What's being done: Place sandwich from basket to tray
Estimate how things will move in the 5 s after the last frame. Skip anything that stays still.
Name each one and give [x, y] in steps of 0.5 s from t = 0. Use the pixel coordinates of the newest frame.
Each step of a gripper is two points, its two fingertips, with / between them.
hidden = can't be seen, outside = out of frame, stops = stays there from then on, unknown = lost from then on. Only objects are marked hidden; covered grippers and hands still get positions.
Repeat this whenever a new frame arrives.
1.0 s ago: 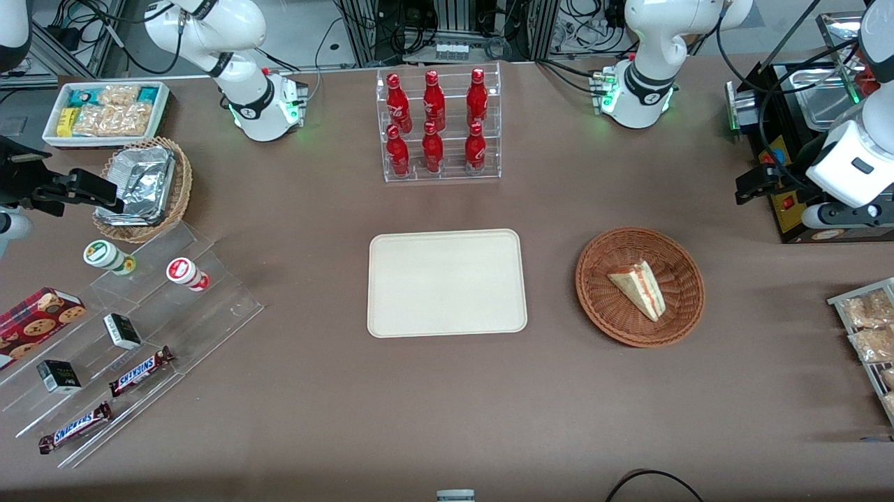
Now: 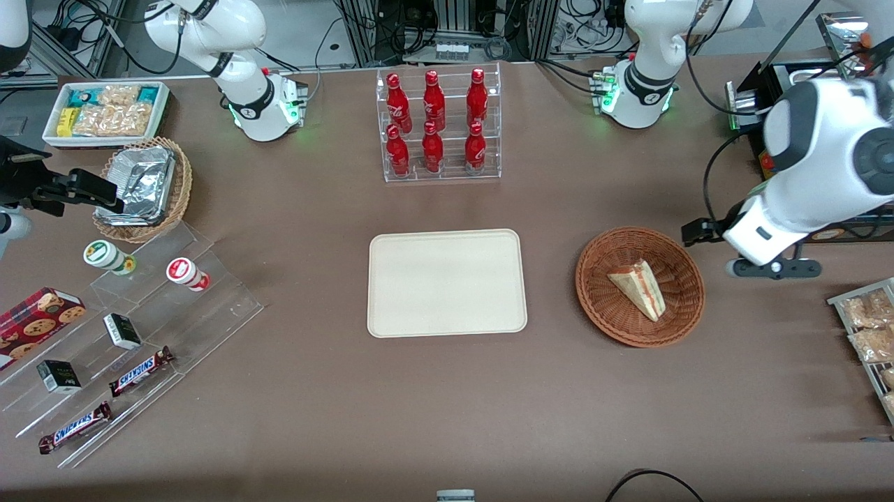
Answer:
triangular sandwich: [638, 289] [638, 289] [638, 289] [638, 289] [638, 289] [638, 289] [640, 289] [627, 286] [571, 287] [498, 278] [457, 277]
gripper: [689, 241]/[737, 241] [659, 255]/[703, 252] [645, 264]/[682, 249] [641, 286]/[667, 259] [636, 289]/[659, 261] [632, 288]/[654, 260] [636, 280]/[646, 268] [629, 276]/[635, 271] [571, 265]/[578, 262] [494, 257]/[501, 255] [451, 256]/[457, 254]

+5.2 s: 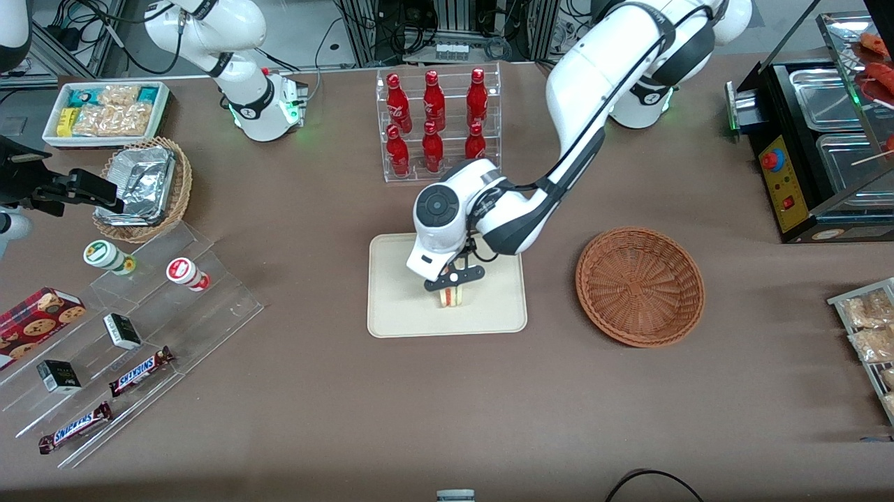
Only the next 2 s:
gripper: [448, 262]/[455, 260] [450, 270]/[457, 268] [434, 275]/[464, 266] [438, 271]/[476, 258] [498, 277]/[541, 266]

